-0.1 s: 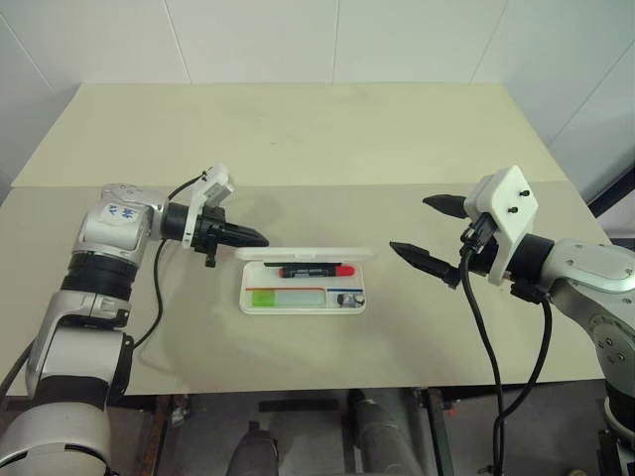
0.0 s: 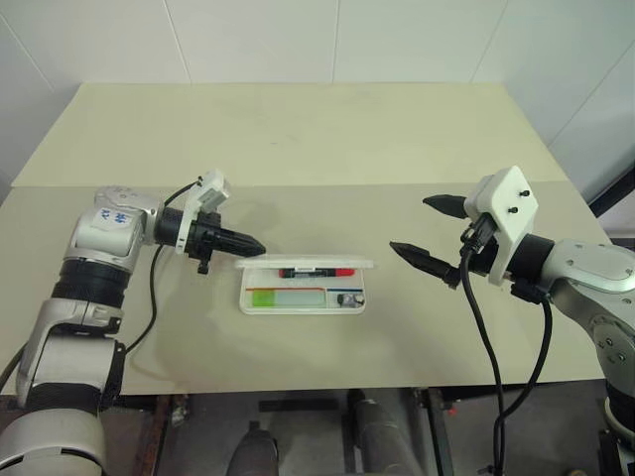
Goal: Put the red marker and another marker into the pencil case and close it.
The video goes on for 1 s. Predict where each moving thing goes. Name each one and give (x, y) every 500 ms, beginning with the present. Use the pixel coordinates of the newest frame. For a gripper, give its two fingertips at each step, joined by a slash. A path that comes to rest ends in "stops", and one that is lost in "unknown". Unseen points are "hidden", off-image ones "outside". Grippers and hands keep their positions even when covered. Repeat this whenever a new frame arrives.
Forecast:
left gripper: (265, 252)/(263, 248) (278, 267)/(277, 263) (291, 283)/(291, 279)

